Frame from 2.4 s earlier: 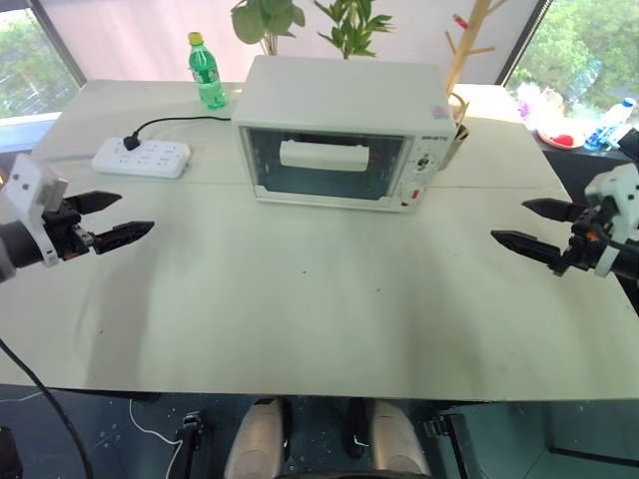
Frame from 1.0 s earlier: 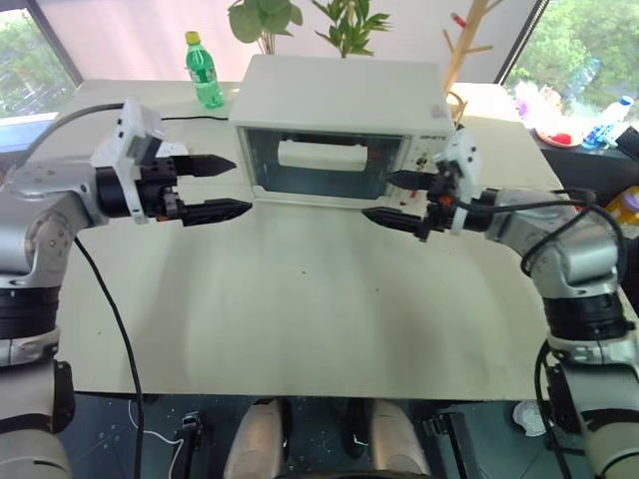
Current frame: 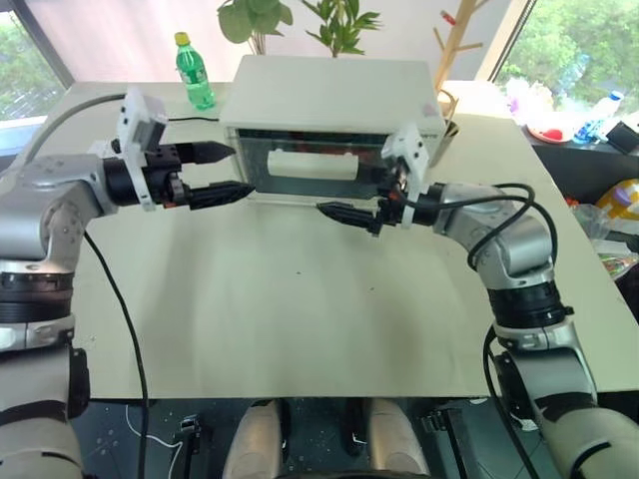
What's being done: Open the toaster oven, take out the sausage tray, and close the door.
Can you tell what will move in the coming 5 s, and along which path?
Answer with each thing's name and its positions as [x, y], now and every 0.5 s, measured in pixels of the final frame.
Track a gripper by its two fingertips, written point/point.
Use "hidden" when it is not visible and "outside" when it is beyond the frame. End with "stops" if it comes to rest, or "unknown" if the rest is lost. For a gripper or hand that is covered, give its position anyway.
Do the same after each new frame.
glass oven door with white handle: [315, 170] [314, 181] [313, 190] [314, 207] [314, 229] [312, 237] [310, 237] stops
left gripper: [237, 151]/[256, 188] [248, 148]/[260, 174] [258, 155]/[262, 170] [263, 183]/[265, 191] [267, 223]/[270, 228] [261, 218]/[271, 236] [246, 172]/[265, 202] [245, 170]/[267, 202] [246, 171]/[268, 201] [246, 165]/[268, 194] [253, 159]/[271, 187]
right gripper: [345, 172]/[316, 207] [344, 190]/[315, 222] [341, 206]/[315, 236] [383, 225]/[359, 256] [434, 219]/[410, 252] [428, 196]/[400, 231] [362, 179]/[337, 206] [318, 165]/[306, 186] [310, 160]/[303, 178] [308, 161]/[304, 171] [307, 163]/[305, 169]

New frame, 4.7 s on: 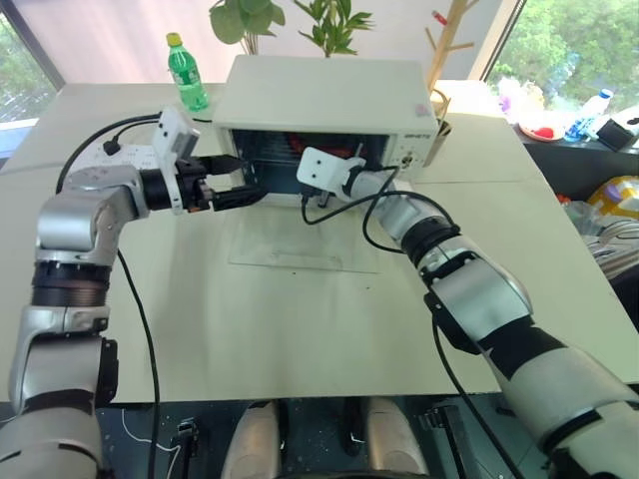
metal baking tray: [310, 150] [308, 151] [304, 159] [304, 160] [304, 160] [304, 160] [304, 160] [304, 160] [307, 165] [317, 187] [329, 217]
red sausage: [296, 143] [294, 144] [289, 149] [289, 150] [289, 150] [289, 150] [289, 149] [289, 149] [290, 158] [298, 182] [308, 214]
red sausage: [341, 153] [338, 155] [336, 166] [337, 166] [338, 165] [338, 165] [338, 165] [338, 165] [340, 174] [352, 197] [367, 222]
left gripper: [247, 162]/[269, 191] [258, 158]/[273, 185] [260, 157]/[275, 184] [260, 155]/[275, 181] [260, 152]/[276, 178] [261, 151]/[277, 177] [261, 151]/[277, 177] [260, 150]/[276, 177] [261, 151]/[278, 177] [262, 153]/[281, 179] [237, 183]/[251, 199]
right gripper: [307, 162]/[305, 168] [307, 165]/[305, 170] [309, 176]/[307, 181] [305, 171]/[303, 182] [301, 165]/[298, 183] [298, 162]/[294, 184] [294, 160]/[292, 179] [294, 164]/[292, 174] [296, 177]/[296, 182] [308, 205]/[310, 210] [326, 237]/[329, 242]

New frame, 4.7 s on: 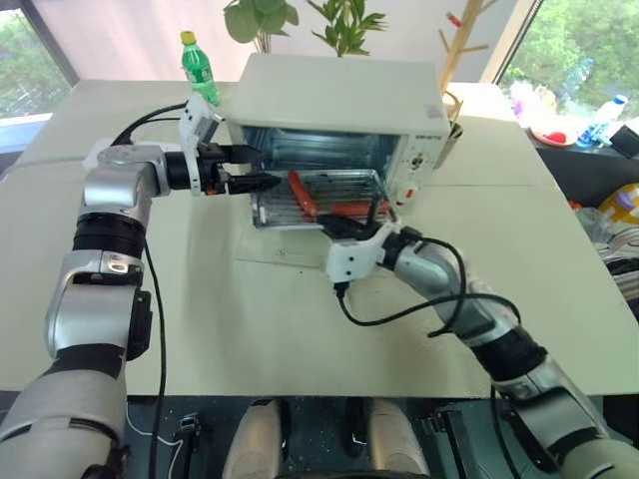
glass oven door with white handle: [310, 237] [310, 237] [310, 237] [310, 237] [310, 237] [310, 237] [310, 237] [312, 233] [317, 192] [316, 166] [323, 166]
metal baking tray: [321, 199] [333, 229] [326, 234] [319, 238] [313, 242] [262, 251] [173, 260] [138, 263] [195, 272] [268, 274] [323, 277]
red sausage: [302, 195] [313, 227] [305, 232] [300, 239] [296, 247] [254, 260] [177, 273] [146, 279] [193, 286] [253, 284] [301, 284]
red sausage: [359, 209] [372, 231] [368, 233] [366, 237] [364, 241] [320, 239] [236, 229] [204, 230] [256, 251] [323, 271] [367, 295]
left gripper: [263, 154]/[282, 181] [220, 203]/[231, 212] [265, 237]/[273, 237] [283, 254]/[289, 251] [282, 261]/[288, 257] [244, 276]/[248, 271] [170, 292]/[172, 286] [139, 298]/[140, 292] [181, 300]/[184, 295] [237, 293]/[242, 289] [286, 285]/[292, 283]
right gripper: [316, 219]/[318, 224] [333, 249]/[336, 253] [328, 254]/[331, 258] [335, 256]/[336, 267] [350, 256]/[349, 278] [385, 255]/[379, 280] [396, 251]/[389, 270] [370, 241]/[360, 256] [390, 243]/[379, 268] [416, 252]/[401, 289] [443, 270]/[419, 307]

